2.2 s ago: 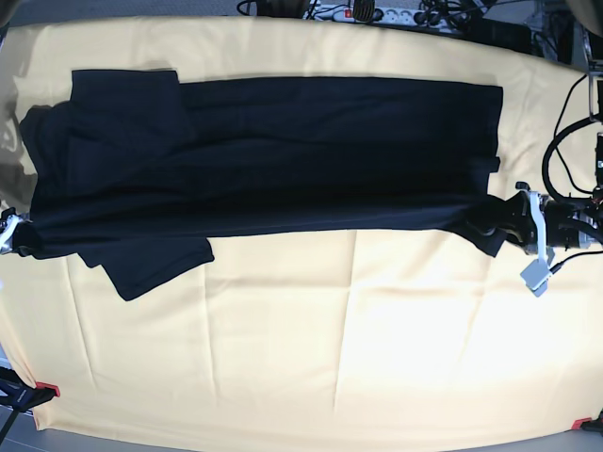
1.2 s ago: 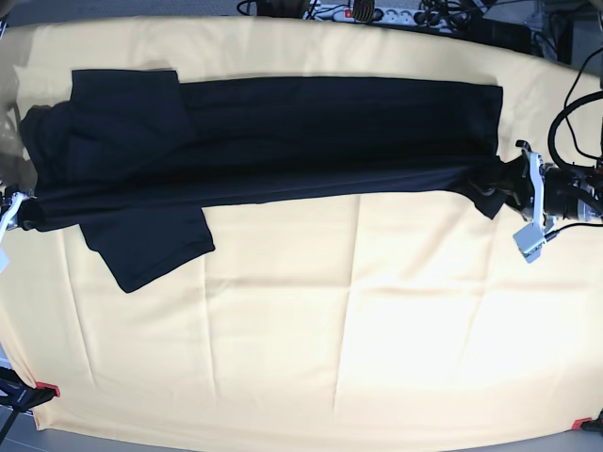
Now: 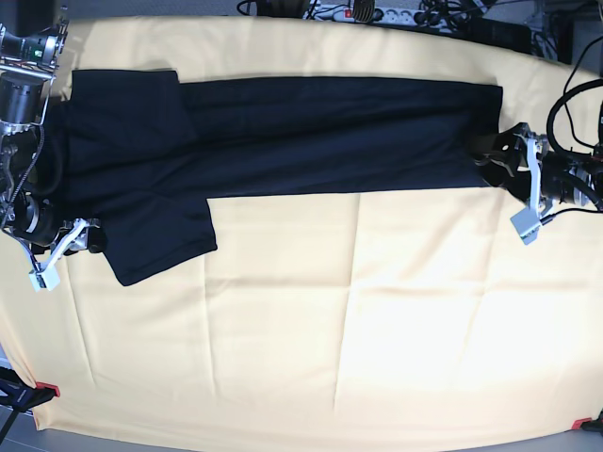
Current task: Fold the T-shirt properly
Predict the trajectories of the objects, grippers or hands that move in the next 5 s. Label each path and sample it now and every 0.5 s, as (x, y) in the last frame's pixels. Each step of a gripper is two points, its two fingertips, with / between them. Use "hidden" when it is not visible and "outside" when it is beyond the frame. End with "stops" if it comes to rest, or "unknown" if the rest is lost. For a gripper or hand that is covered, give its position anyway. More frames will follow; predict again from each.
dark navy T-shirt: (236, 148) (236, 148) (236, 149) (238, 146) (244, 142) (250, 140) stops
robot's left gripper: (471, 171)/(457, 150) (471, 171)/(457, 150) (471, 171)/(457, 149) (471, 172)/(457, 149) (471, 172)/(457, 149) (471, 172)/(457, 149) (474, 172)/(460, 150) (494, 174)/(479, 151) (516, 179)/(501, 155) (537, 222)/(519, 203) (558, 157)/(537, 153)
robot's right gripper: (111, 252)/(87, 255) (139, 251)/(117, 253) (132, 276)/(131, 276) (137, 237)/(136, 238) (160, 156)/(159, 157) (153, 115)/(153, 117) (130, 105)/(129, 107) (107, 104)/(106, 106) (109, 140)/(87, 163) (51, 188)/(25, 201) (12, 197)/outside

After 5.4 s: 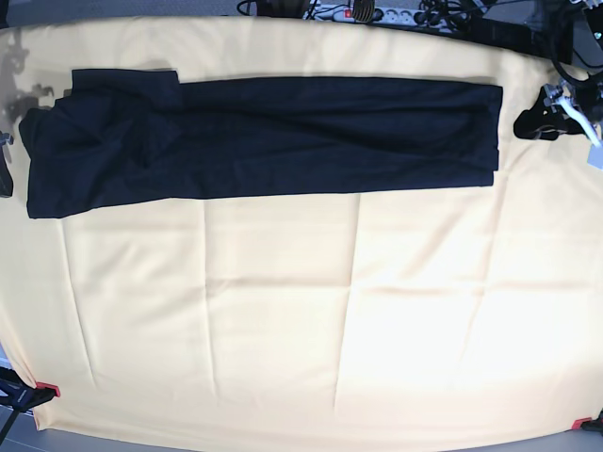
dark navy T-shirt: (252, 139) (252, 139) (252, 139) (267, 144) (308, 153) (347, 160) (327, 156) (300, 153) (288, 152) stops
robot's left gripper: (532, 140)/(513, 139) (504, 147)/(486, 145) (449, 141)/(433, 138) (456, 167)/(454, 167) (550, 195)/(548, 194) (541, 200)/(540, 200) (503, 195)/(502, 194) (422, 192)/(421, 191) (373, 186)/(371, 184) (376, 192)/(365, 186) (317, 166)/(306, 150)

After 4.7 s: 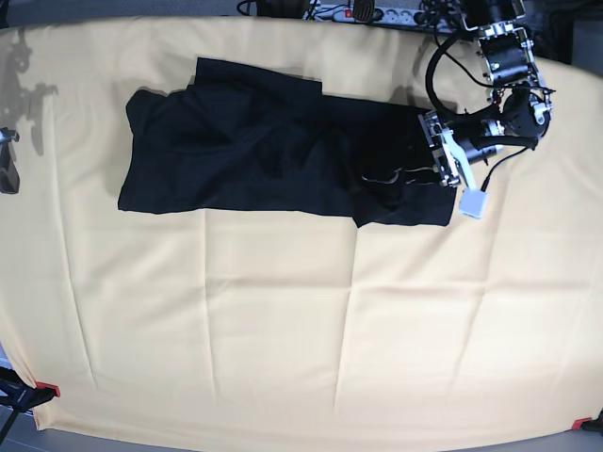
dark navy T-shirt: (285, 152) (284, 151) (284, 151) (284, 151) (284, 151) (284, 151) (284, 151) (284, 151) (290, 151) (283, 153) (232, 158)
robot's left gripper: (368, 187)/(357, 180) (315, 173)/(303, 146) (393, 195)/(392, 195) (428, 179)/(428, 179) (422, 171)/(421, 171) (422, 171)/(422, 171) (423, 170)/(422, 170) (425, 165)/(424, 165) (424, 165)/(423, 165) (422, 166)/(421, 166) (425, 176)/(424, 176)
robot's right gripper: (18, 194)/outside (18, 195)/outside (21, 193)/outside (91, 158)/(69, 158) (142, 161)/(119, 164) (149, 157)/(129, 160) (133, 155)/(113, 162) (154, 154)/(138, 155) (201, 160)/(185, 166) (184, 171)/(182, 172) (127, 182)/(124, 183)

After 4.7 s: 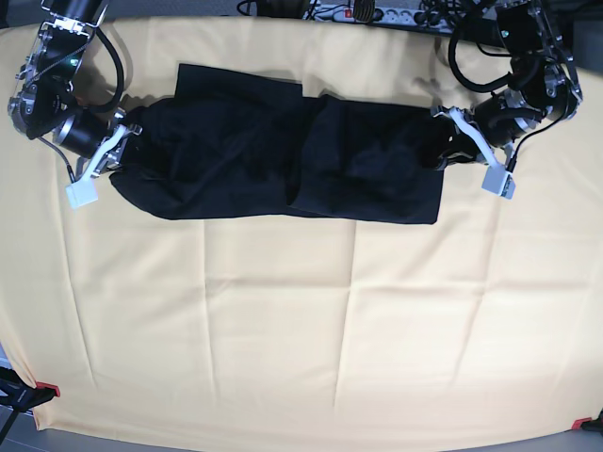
dark navy T-shirt: (277, 154) (203, 161) (186, 179) (218, 176) (251, 173) (274, 171) stops
robot's left gripper: (416, 170)/(416, 170) (429, 176)/(428, 176) (430, 173)/(430, 172) (430, 173)/(430, 172) (430, 173)/(430, 172) (432, 173)/(431, 173) (445, 175)/(444, 175) (444, 175)/(444, 175) (444, 175)/(444, 175) (442, 174)/(442, 173) (417, 159)/(416, 159)
robot's right gripper: (167, 178)/(164, 179) (95, 192)/(91, 193) (111, 219)/(106, 222) (208, 206)/(204, 210) (303, 191)/(299, 195) (378, 193)/(347, 245) (310, 147)/(289, 198) (360, 82)/(343, 128) (334, 131)/(321, 154) (330, 144)/(325, 152) (358, 201)/(357, 203)

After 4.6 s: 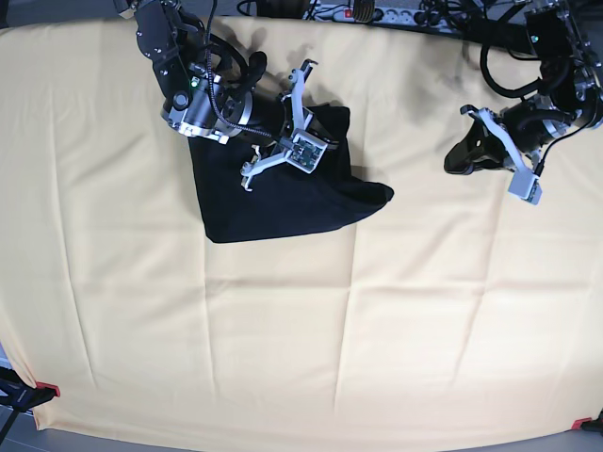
dark navy T-shirt: (278, 170) (278, 170) (277, 170) (276, 170) (267, 175) (269, 185) (266, 175) (266, 175) (264, 184) (262, 197) (260, 200)
robot's left gripper: (442, 174)/(441, 174) (415, 155)/(414, 154) (315, 95)/(315, 94) (309, 109)/(309, 108) (299, 157)/(299, 157) (311, 227)/(311, 227) (325, 191)/(325, 190) (346, 141)/(345, 140) (315, 150)/(315, 149) (290, 218)/(290, 217) (348, 267)/(347, 266)
robot's right gripper: (339, 145)/(338, 146) (336, 225)/(335, 227) (248, 252)/(247, 253) (254, 247)/(253, 248) (221, 224)/(220, 225) (205, 177)/(204, 178) (172, 184)/(171, 185) (191, 191)/(190, 192) (202, 157)/(201, 158) (220, 119)/(219, 120) (197, 149)/(196, 150)

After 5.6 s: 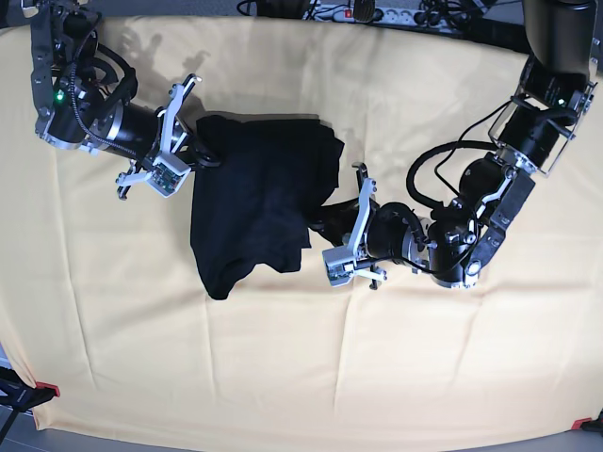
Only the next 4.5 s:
robot's left gripper: (299, 216)/(299, 215) (280, 213)/(280, 212) (267, 219)/(267, 218) (287, 255)/(287, 254) (303, 329)/(303, 328) (268, 270)/(268, 270) (240, 236)/(240, 235) (279, 279)/(279, 279) (305, 315)/(305, 314) (328, 276)/(327, 275)
robot's right gripper: (222, 161)/(221, 162) (233, 162)/(232, 163) (227, 136)/(226, 137) (228, 121)/(227, 122) (228, 122)/(227, 123) (228, 123)/(227, 124) (228, 123)/(227, 124) (228, 123)/(227, 124) (234, 129)/(233, 130) (192, 174)/(191, 175)

